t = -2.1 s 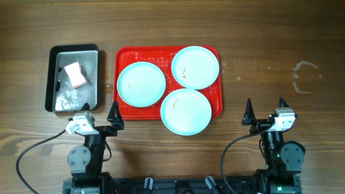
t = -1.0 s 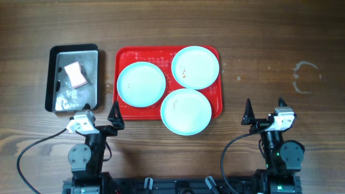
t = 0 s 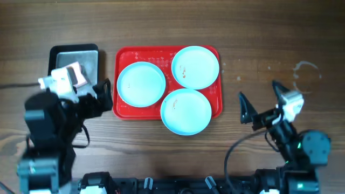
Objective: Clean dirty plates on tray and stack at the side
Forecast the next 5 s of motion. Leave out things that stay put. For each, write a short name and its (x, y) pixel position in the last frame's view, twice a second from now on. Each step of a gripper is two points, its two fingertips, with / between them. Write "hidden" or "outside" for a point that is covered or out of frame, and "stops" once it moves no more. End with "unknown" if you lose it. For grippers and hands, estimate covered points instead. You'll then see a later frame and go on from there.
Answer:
pink sponge: (75, 75) (76, 75) (76, 76) (77, 77) (76, 74) (76, 75) (83, 70) (107, 68) (132, 73) (137, 82) (134, 86)
robot's left gripper: (76, 87)/(106, 81) (72, 65)/(102, 56) (66, 73)/(89, 60) (71, 78)/(85, 69) (77, 74)/(77, 74) (71, 71)/(71, 70) (75, 62)/(75, 62) (94, 55)/(94, 55) (140, 70)/(140, 70) (135, 80)/(135, 80) (128, 81)/(128, 81)
robot's right gripper: (241, 92)/(271, 80) (234, 51)/(258, 48) (233, 58)/(255, 59) (234, 60)/(256, 60) (229, 52)/(251, 52) (166, 57)/(179, 57) (159, 81)/(165, 80) (163, 83)/(166, 83) stops

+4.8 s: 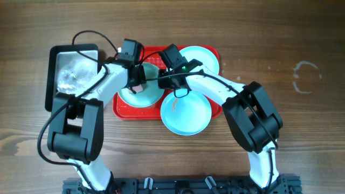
pink sponge: (136, 86) (132, 87) (130, 90) (130, 99) (133, 85) (125, 88) (130, 95) (133, 91) (135, 99) (134, 85) (133, 78)
pale green plate: (141, 85) (140, 85) (141, 88) (142, 92) (141, 82) (142, 83) (143, 83) (142, 85) (141, 87) (140, 81) (140, 84)
robot's left gripper: (134, 80)/(134, 80) (124, 81)/(124, 81) (126, 75)/(126, 75) (129, 95)/(129, 95) (129, 76)/(129, 76) (128, 83)/(128, 83) (132, 95)/(132, 95) (132, 82)/(132, 82) (133, 105)/(133, 105) (127, 79)/(127, 79) (124, 80)/(124, 80)

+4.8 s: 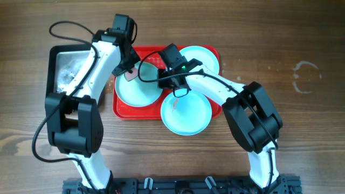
pink sponge: (131, 73) (137, 89) (140, 98) (138, 89) (136, 81) (135, 87) (134, 94) (134, 97) (133, 96) (133, 83) (130, 80)
robot's left gripper: (126, 68)/(126, 68) (128, 87)/(129, 87) (143, 92)/(143, 92) (132, 97)/(132, 97) (132, 77)/(132, 77) (124, 89)/(124, 89) (131, 94)/(131, 94) (131, 89)/(131, 89) (132, 96)/(132, 96) (129, 74)/(129, 74) (129, 107)/(129, 107)

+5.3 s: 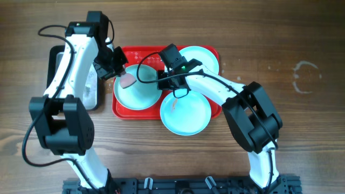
pink sponge: (127, 79) (100, 81) (82, 81) stops
pale green plate: (138, 87) (138, 87) (138, 87) (136, 88) (147, 68) (163, 48) (170, 46) (183, 46) (226, 58) (269, 70) (298, 78)
robot's left gripper: (124, 75)/(124, 75) (78, 74)/(81, 72) (70, 90)/(92, 76) (56, 77)/(80, 59) stops
robot's right gripper: (161, 84)/(161, 84) (161, 84)/(161, 84) (159, 83)/(162, 83) (157, 84)/(160, 83) (162, 69)/(163, 69) (174, 45)/(174, 45) (174, 43)/(174, 43) (207, 38)/(207, 38) (299, 62)/(299, 62) (319, 91)/(320, 93) (296, 56)/(306, 66)

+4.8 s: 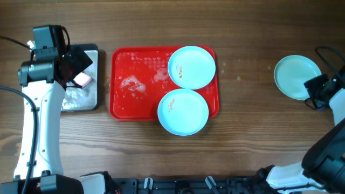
light blue plate: (183, 112) (183, 112) (183, 112) (182, 112) (175, 103) (151, 89) (143, 88) (141, 90) stops
robot's left gripper: (56, 77)/(81, 59) (56, 77)/(81, 59) (56, 77)/(81, 59) (56, 77)/(81, 59) (56, 77)/(81, 59) (56, 77)/(81, 59) (56, 74)/(80, 55) (76, 80)/(98, 63) (112, 87)/(128, 78) (71, 86)/(86, 70) (76, 81)/(84, 73)
robot's right gripper: (310, 83)/(315, 93) (216, 77)/(226, 79) (207, 114)/(211, 115) (206, 115)/(206, 116) (203, 108)/(203, 108) (174, 80)/(175, 80) (169, 88)/(169, 88) (162, 86)/(162, 86) stops

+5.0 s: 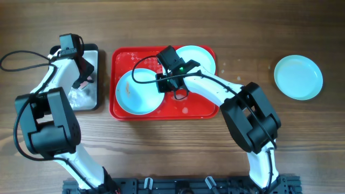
pink sponge: (84, 81) (94, 81) (117, 88) (131, 90) (128, 93) (126, 106) (128, 99) (125, 105) (126, 88) (132, 103) (133, 81)
light blue plate: (140, 92) (140, 92) (140, 92) (139, 89) (138, 89) (138, 94) (138, 95) (137, 95) (137, 94) (139, 93) (139, 84)
robot's left gripper: (76, 81)/(84, 73) (81, 84)/(81, 84) (129, 82)/(129, 82) (131, 101)/(131, 101) (127, 89)/(127, 89) (123, 101)/(123, 101) (129, 88)/(129, 88) (122, 101)/(122, 101) (125, 86)/(125, 86) (133, 107)/(133, 107) (133, 77)/(133, 77)

